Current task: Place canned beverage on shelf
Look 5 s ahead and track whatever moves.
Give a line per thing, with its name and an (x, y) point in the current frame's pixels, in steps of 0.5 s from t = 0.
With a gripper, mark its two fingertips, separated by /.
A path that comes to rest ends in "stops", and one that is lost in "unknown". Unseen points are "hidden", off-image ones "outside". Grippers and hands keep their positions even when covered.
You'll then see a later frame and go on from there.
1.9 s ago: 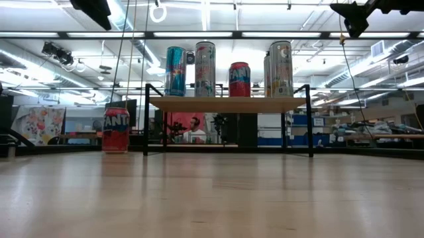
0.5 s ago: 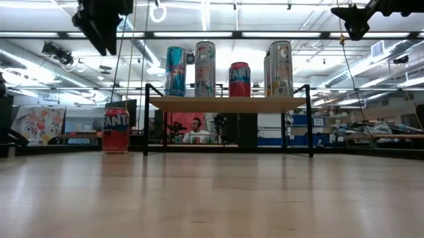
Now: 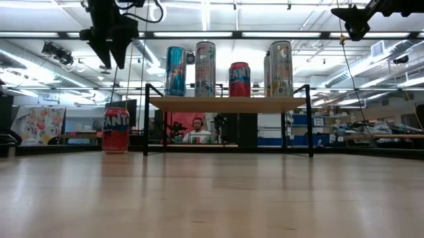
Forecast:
robot's left gripper: (110, 68)/(122, 69) (103, 88)/(114, 90) (110, 99)/(121, 99) (112, 106)/(124, 106) (112, 111)/(124, 112) (107, 112)/(118, 113) (108, 112)/(117, 113) (111, 107)/(121, 108) (108, 109)/(117, 112) (110, 113)/(118, 115) (110, 114)/(117, 115)

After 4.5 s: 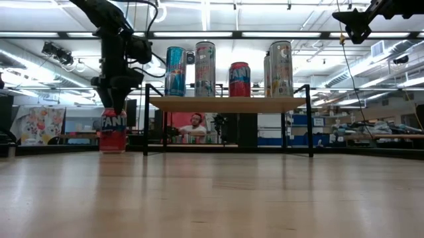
red Fanta can: (113, 130) (112, 130) (111, 130) (110, 129) (110, 127) (109, 125) (109, 124) (108, 123) (111, 122) (111, 118) (110, 111)
robot's left gripper: (110, 113)/(118, 115) (110, 114)/(117, 115) (102, 114)/(108, 114) (108, 113)/(112, 114) (115, 105)/(118, 106) (111, 105)/(114, 105) (109, 104)/(112, 105) (110, 102)/(113, 102) (111, 102)/(113, 102) (114, 98)/(117, 97) (111, 90)/(113, 89)
robot's right gripper: outside/(331, 16) outside/(332, 17) outside/(332, 17) outside/(332, 17) outside/(332, 17) outside/(332, 17) outside/(332, 17) outside/(331, 14) outside/(332, 12) outside/(324, 14) outside/(314, 11)

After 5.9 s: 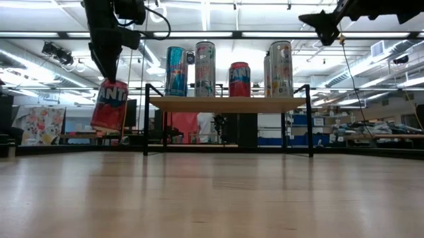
red Fanta can: (110, 105) (110, 104) (115, 101) (120, 98) (123, 97) (123, 112) (71, 137) (29, 139) (4, 139) hidden hidden
robot's left gripper: (111, 85)/(113, 82) (112, 82)/(113, 79) (114, 78)/(114, 74) (123, 74)/(122, 68) (126, 72)/(125, 66) (129, 71)/(128, 64) (121, 71)/(120, 66) (108, 74)/(107, 71) (90, 54)/(90, 49) (82, 40)/(83, 33) (81, 41)/(83, 33)
robot's right gripper: outside/(298, 19) outside/(279, 29) outside/(259, 31) (241, 18)/(230, 43) (209, 53)/(210, 67) (146, 73)/(159, 90) (114, 84)/(128, 100) (100, 88)/(119, 101) (85, 54)/(99, 78) (80, 38)/(95, 68) (80, 35)/(94, 68)

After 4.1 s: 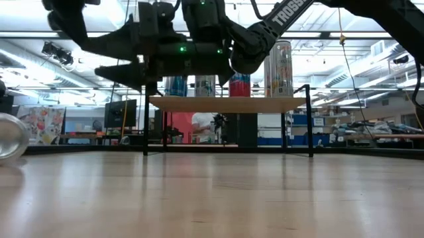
red Fanta can: (0, 139) hidden hidden hidden hidden (0, 139) (0, 139) (3, 139) (7, 139) (13, 140) (12, 140)
robot's left gripper: (86, 49)/(87, 43) (81, 41)/(82, 34) (82, 41)/(83, 33) (83, 41)/(85, 30) (78, 43)/(83, 20) (84, 42)/(78, 22) (89, 42)/(86, 22) (93, 41)/(92, 21) (67, 51)/(49, 26) (31, 80)/outside (24, 94)/outside
robot's right gripper: (84, 45)/(97, 71) (80, 38)/(95, 68) (80, 35)/(94, 68) (80, 32)/(94, 66) (80, 32)/(94, 66) (80, 32)/(94, 65) (80, 31)/(94, 65) (80, 27)/(94, 61) (82, 19)/(95, 53) (85, 19)/(98, 52) outside/(105, 24)

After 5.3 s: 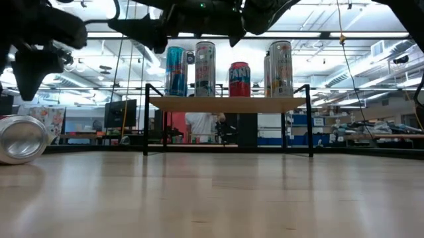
red Fanta can: (11, 139) (12, 139) (13, 139) (13, 139) (17, 140) (21, 140) (20, 140) (22, 124) (31, 85) (35, 64) (34, 71)
robot's left gripper: (26, 100)/outside (18, 113)/outside (17, 125)/outside (2, 143)/outside outside (11, 145)/outside (6, 145)/outside (2, 130)/outside (28, 89)/outside (28, 70)/outside (38, 73)/outside
robot's right gripper: outside/(110, 24) outside/(119, 31) outside/(118, 31) outside/(128, 14) outside/(131, 6) outside/(130, 6) outside/(130, 5) outside/(132, 14) outside/(136, 27) outside/(129, 23) outside/(130, 21)

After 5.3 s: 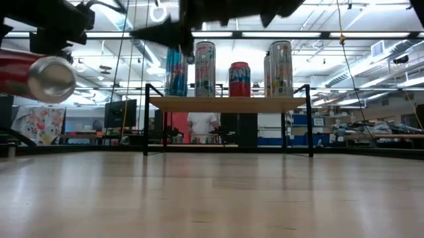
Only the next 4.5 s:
red Fanta can: (33, 77) (19, 73) (26, 52) (52, 44) (76, 45) (100, 45) (120, 45) (125, 43) stops
robot's left gripper: (36, 78)/outside (12, 75)/outside (36, 60)/outside (71, 54)/(20, 57) (102, 52)/(63, 63) (124, 38)/(92, 55) (142, 27)/(114, 47) (147, 25)/(119, 46) stops
robot's right gripper: outside/(132, 34) outside/(115, 53) (113, 9)/(122, 57) (114, 9)/(123, 59) (113, 12)/(124, 64) (114, 18)/(126, 67) (114, 15)/(126, 62) (115, 19)/(125, 58) (114, 16)/(123, 55) (114, 14)/(123, 53)

